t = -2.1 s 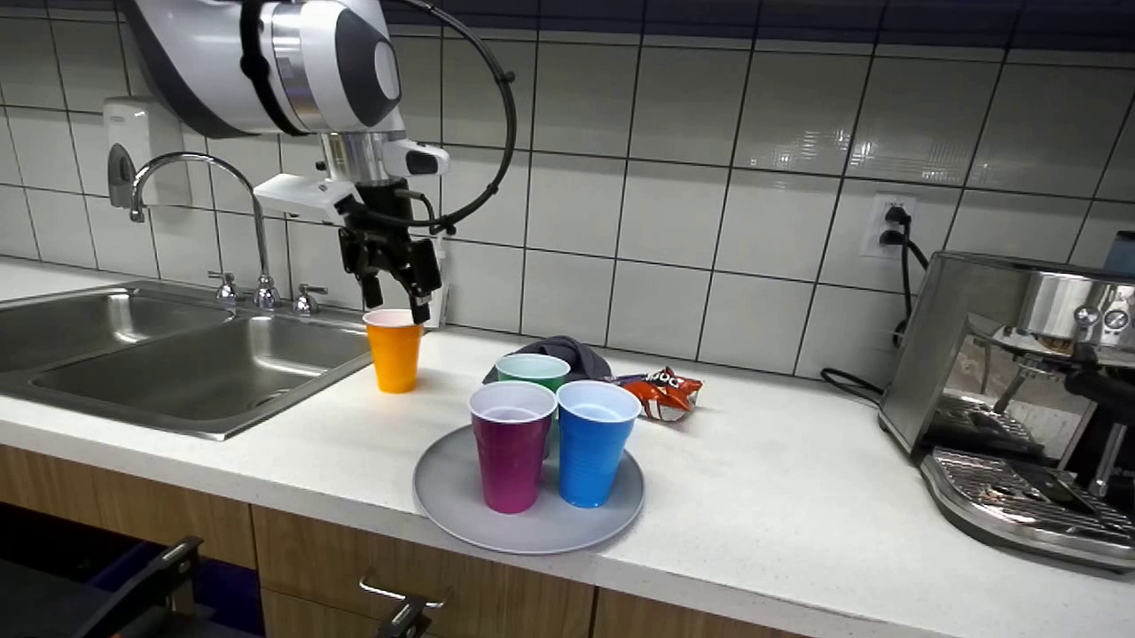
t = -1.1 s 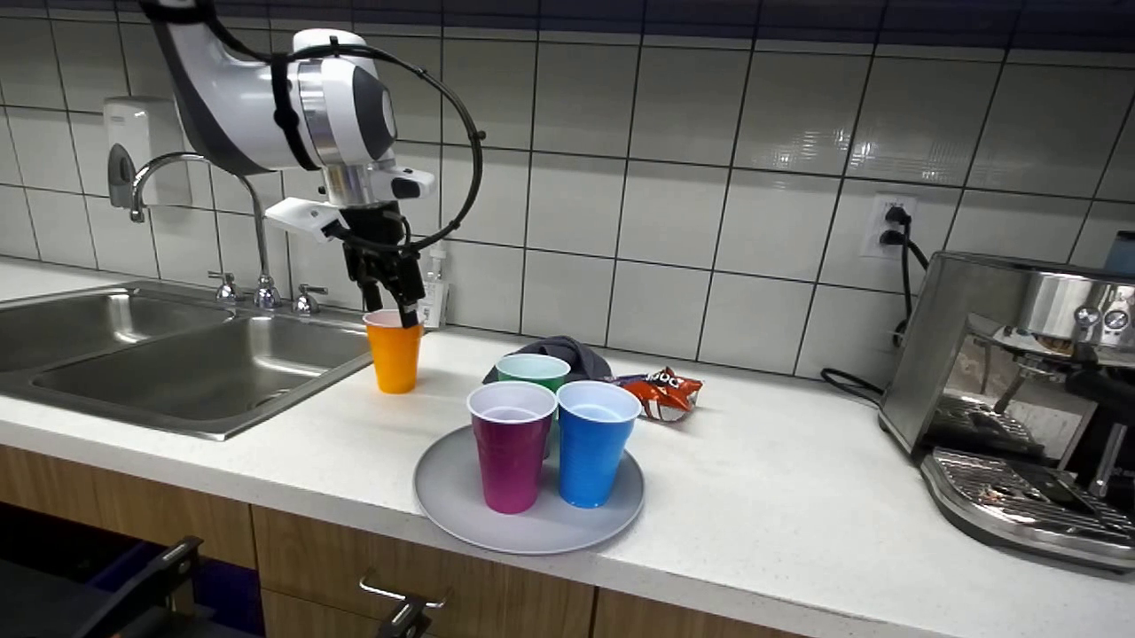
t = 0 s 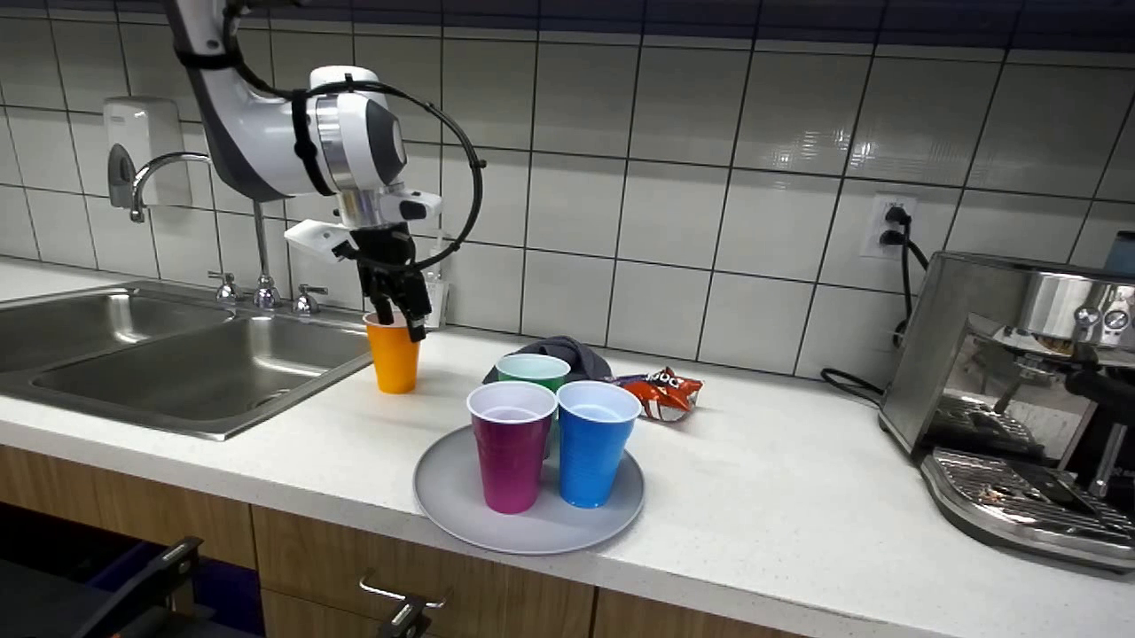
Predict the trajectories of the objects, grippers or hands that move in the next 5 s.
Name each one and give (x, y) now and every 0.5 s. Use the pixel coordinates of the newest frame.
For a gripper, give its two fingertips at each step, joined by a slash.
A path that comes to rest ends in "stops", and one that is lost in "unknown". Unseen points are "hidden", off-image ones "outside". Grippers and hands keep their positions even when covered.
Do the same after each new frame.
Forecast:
orange plastic cup: (394, 349) (394, 349) (394, 349) (394, 348) (394, 341) (395, 331) (403, 331) (416, 337) (428, 342) (436, 344) (440, 350)
gripper: (419, 338)/(387, 325) (419, 342)/(393, 330) (413, 340)/(406, 337) (410, 335)/(408, 334) (410, 327)/(408, 326) (409, 315)/(408, 314) (419, 314)/(417, 313) (433, 320)/(431, 319) (446, 325)/(444, 324) (454, 327)/(452, 326) (458, 329)/(456, 328)

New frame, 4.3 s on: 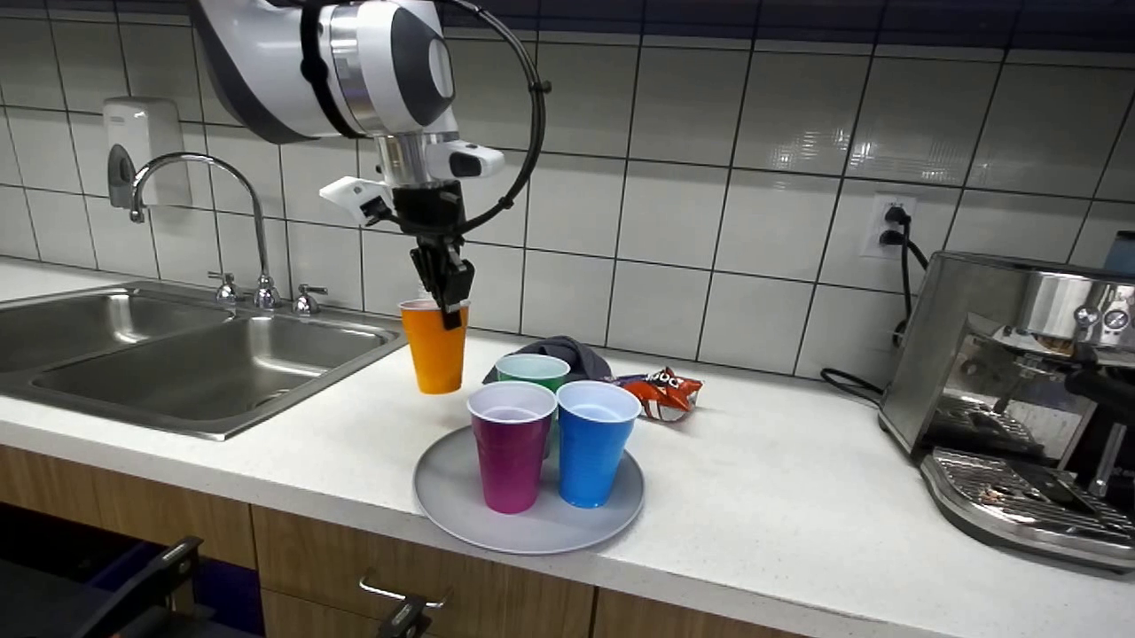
orange plastic cup: (434, 344) (438, 346) (443, 356) (450, 363) (457, 369) (461, 377) (463, 384) (466, 389) (463, 394) (459, 412) (461, 416)
gripper: (453, 327)/(451, 326) (457, 328)/(455, 327) (463, 337)/(461, 336) (470, 343)/(468, 341) (476, 350)/(474, 348) (481, 358)/(479, 357) (484, 365)/(482, 364) (486, 369)/(483, 367) (483, 373)/(481, 372) (487, 378)/(475, 371) (498, 376)/(463, 359)

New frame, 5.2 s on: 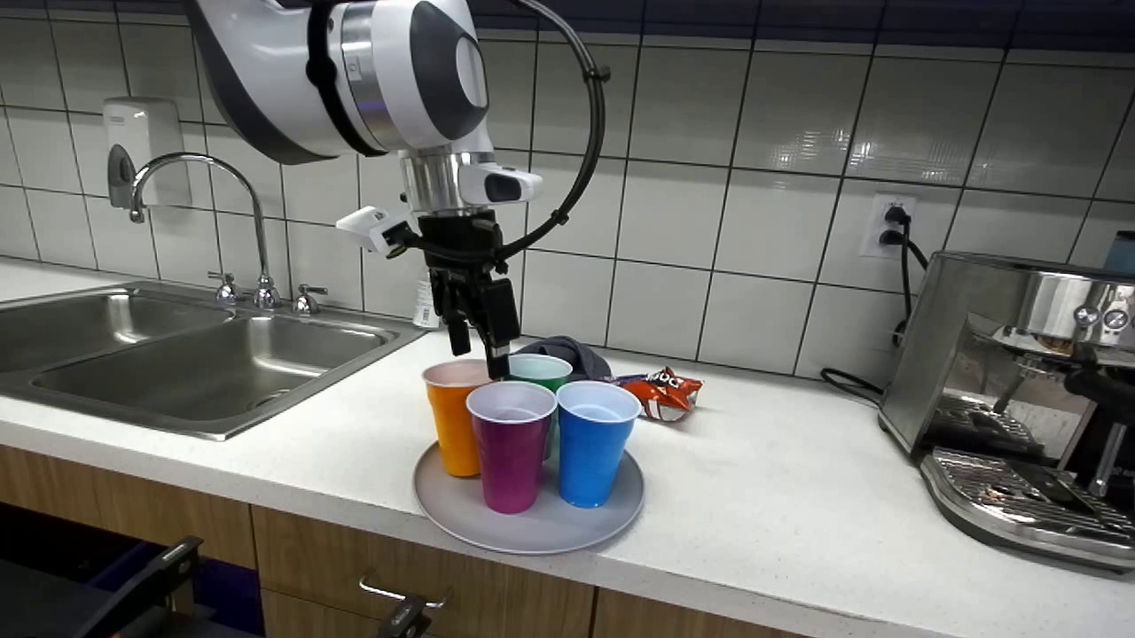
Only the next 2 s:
gripper: (500, 374)/(461, 355) (504, 362)/(462, 343) (503, 336)/(456, 320) (492, 313)/(439, 300) (482, 293)/(427, 282)

